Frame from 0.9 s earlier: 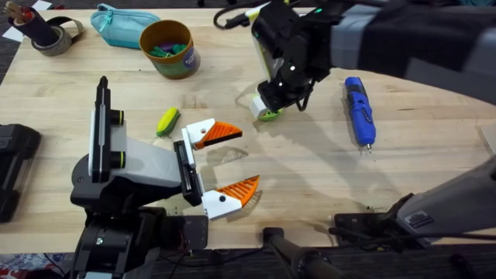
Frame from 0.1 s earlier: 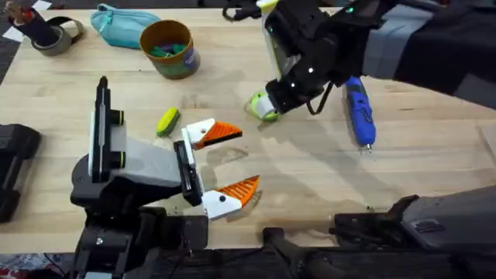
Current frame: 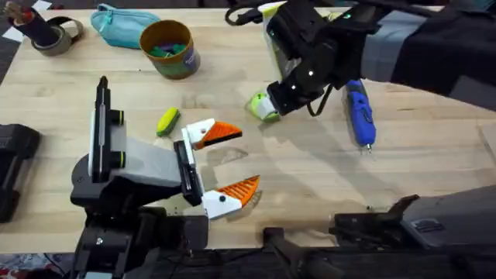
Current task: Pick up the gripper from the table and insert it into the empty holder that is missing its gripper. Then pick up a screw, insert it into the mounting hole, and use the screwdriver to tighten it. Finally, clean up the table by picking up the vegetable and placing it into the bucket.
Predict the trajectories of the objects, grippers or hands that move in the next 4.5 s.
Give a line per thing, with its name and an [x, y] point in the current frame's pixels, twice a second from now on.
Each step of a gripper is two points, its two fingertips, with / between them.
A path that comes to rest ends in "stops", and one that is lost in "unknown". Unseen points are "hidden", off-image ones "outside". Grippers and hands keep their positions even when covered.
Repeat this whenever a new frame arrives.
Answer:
right gripper: [264, 115]/[272, 107] [264, 116]/[271, 109] [264, 117]/[271, 110] [265, 117]/[271, 111] [266, 117]/[271, 111] [266, 116]/[271, 112] [267, 115]/[270, 112] [267, 115]/[270, 112] [275, 94]/[278, 91] [284, 67]/[289, 63]

